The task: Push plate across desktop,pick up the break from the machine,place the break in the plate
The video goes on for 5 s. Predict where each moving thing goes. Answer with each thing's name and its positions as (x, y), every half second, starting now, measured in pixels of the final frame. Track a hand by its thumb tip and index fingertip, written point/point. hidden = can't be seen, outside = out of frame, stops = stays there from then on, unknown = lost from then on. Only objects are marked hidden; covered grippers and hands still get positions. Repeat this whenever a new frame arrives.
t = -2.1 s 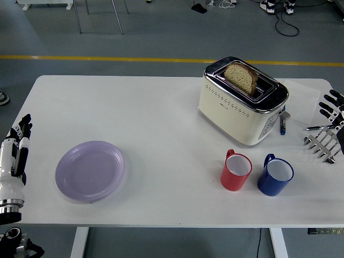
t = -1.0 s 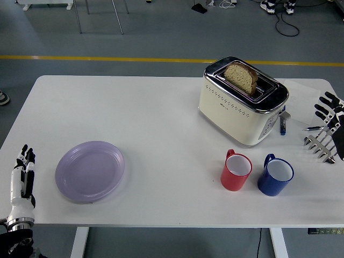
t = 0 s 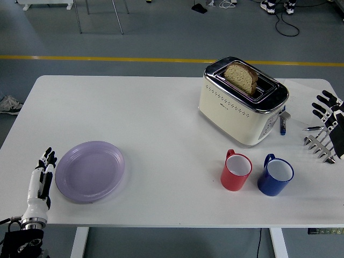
purple plate: (90, 171) (94, 172) (98, 172) (100, 172) (110, 173) (124, 176) (132, 178) (141, 180) (147, 183) (152, 185) (155, 187)
left robot hand: (52, 159)/(50, 148) (59, 157)/(60, 147) (63, 159)/(65, 149) (65, 160)/(67, 150) (74, 158)/(78, 146) (89, 158)/(95, 147) (96, 157)/(103, 146) (107, 154)/(115, 143) (114, 152)/(122, 141) (120, 151)/(131, 144) (124, 151)/(137, 144)
right robot hand: (335, 107)/(323, 91) (334, 106)/(322, 90) (334, 106)/(322, 90) (334, 105)/(321, 90) (336, 101)/(325, 86) (333, 101)/(322, 86) (332, 101)/(320, 86) stops

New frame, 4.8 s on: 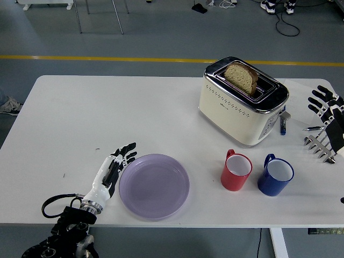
slice of bread: (240, 84) (240, 84) (240, 84) (240, 84) (240, 84) (240, 84) (240, 84) (240, 84) (240, 83) (241, 71) (239, 38)
left robot hand: (123, 151)/(135, 144) (126, 150)/(139, 144) (123, 147)/(135, 139) (68, 131)/(82, 121) (40, 122)/(54, 110) (38, 122)/(52, 112) (44, 128)/(56, 118) (48, 130)/(60, 121) (48, 130)/(61, 121) (47, 128)/(59, 118) (45, 127)/(57, 117)
right robot hand: (331, 102)/(318, 87) (331, 102)/(318, 87) (330, 99)/(318, 84) (310, 72)/(309, 57) (273, 66)/(277, 40) (237, 71)/(243, 41) (232, 77)/(239, 52) (235, 82)/(242, 63) (237, 77)/(243, 63) (241, 62)/(244, 49) (240, 23)/(243, 10)

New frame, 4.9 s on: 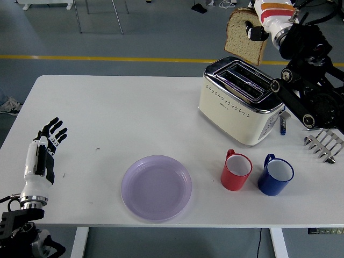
purple plate: (156, 188) (156, 188) (156, 188) (156, 188) (156, 188) (160, 189) (169, 183) (172, 180) stops
slice of bread: (246, 37) (211, 44) (182, 150) (163, 173) (158, 177) (161, 179) (169, 176) (172, 176) stops
left robot hand: (46, 128)/(58, 118) (45, 123)/(57, 113) (44, 122)/(56, 112) (46, 121)/(58, 110) (46, 120)/(58, 110) (45, 120)/(57, 110) (44, 120)/(56, 110) (44, 120)/(57, 110) (43, 120)/(56, 111) (41, 122)/(54, 112) (38, 120)/(52, 110)
right robot hand: (247, 23)/(250, 10) (213, 26)/(217, 11) (181, 131)/(182, 115) (164, 155)/(166, 140) (162, 159)/(167, 146) (164, 163)/(165, 149) (168, 162)/(163, 147) (168, 149)/(161, 127) (160, 119)/(153, 97) (224, 93)/(217, 68) (295, 96)/(286, 69)

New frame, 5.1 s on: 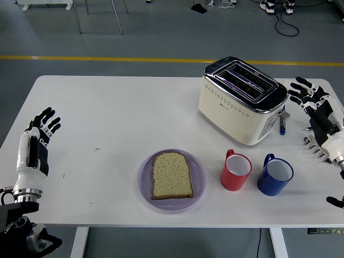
left robot hand: (37, 119)/(51, 108) (44, 116)/(60, 106) (39, 108)/(58, 99) (45, 100)/(64, 93) (53, 100)/(71, 94) (49, 100)/(67, 93) (43, 97)/(61, 90) (45, 99)/(63, 92) (48, 109)/(66, 103) (47, 105)/(64, 98) (49, 103)/(67, 97)
right robot hand: (306, 105)/(296, 78) (316, 120)/(305, 95) (326, 114)/(314, 91) (342, 106)/(331, 85) (343, 102)/(342, 80) (343, 104)/(334, 83) (340, 103)/(328, 81) (340, 104)/(328, 82) (341, 112)/(329, 90) (343, 106)/(333, 84) (342, 109)/(330, 87)

